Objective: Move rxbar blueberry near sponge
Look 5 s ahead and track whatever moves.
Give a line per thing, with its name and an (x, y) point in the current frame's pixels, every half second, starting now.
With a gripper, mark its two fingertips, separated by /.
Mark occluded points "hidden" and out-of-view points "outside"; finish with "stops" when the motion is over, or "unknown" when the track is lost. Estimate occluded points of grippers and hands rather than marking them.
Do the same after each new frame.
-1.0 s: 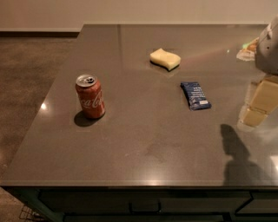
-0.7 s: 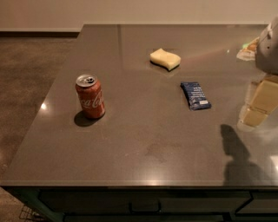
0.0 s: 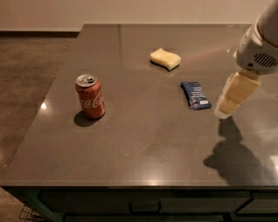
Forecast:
blue rxbar blueberry bar: (195, 96) (195, 96) (195, 96) (195, 96) (195, 96) (195, 96) (195, 96) (196, 95) (200, 93) (205, 83) (210, 72)
robot gripper: (220, 116)/(226, 94) (205, 107)/(215, 87) (197, 101)/(212, 83) (191, 101)/(209, 84) (187, 103)/(208, 87) (185, 105)/(207, 89) (184, 105)/(208, 89) (187, 102)/(206, 91) (195, 98)/(203, 92) (200, 87)/(208, 82) (205, 76)/(213, 71)

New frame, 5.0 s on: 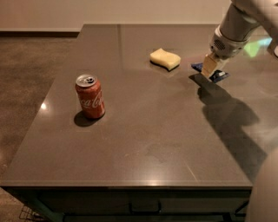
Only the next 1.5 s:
blue rxbar blueberry bar: (210, 72) (205, 69) (197, 68) (194, 69)
robot gripper: (205, 76)/(213, 71) (200, 73)/(208, 68) (193, 72)/(201, 67) (190, 73)/(198, 67)

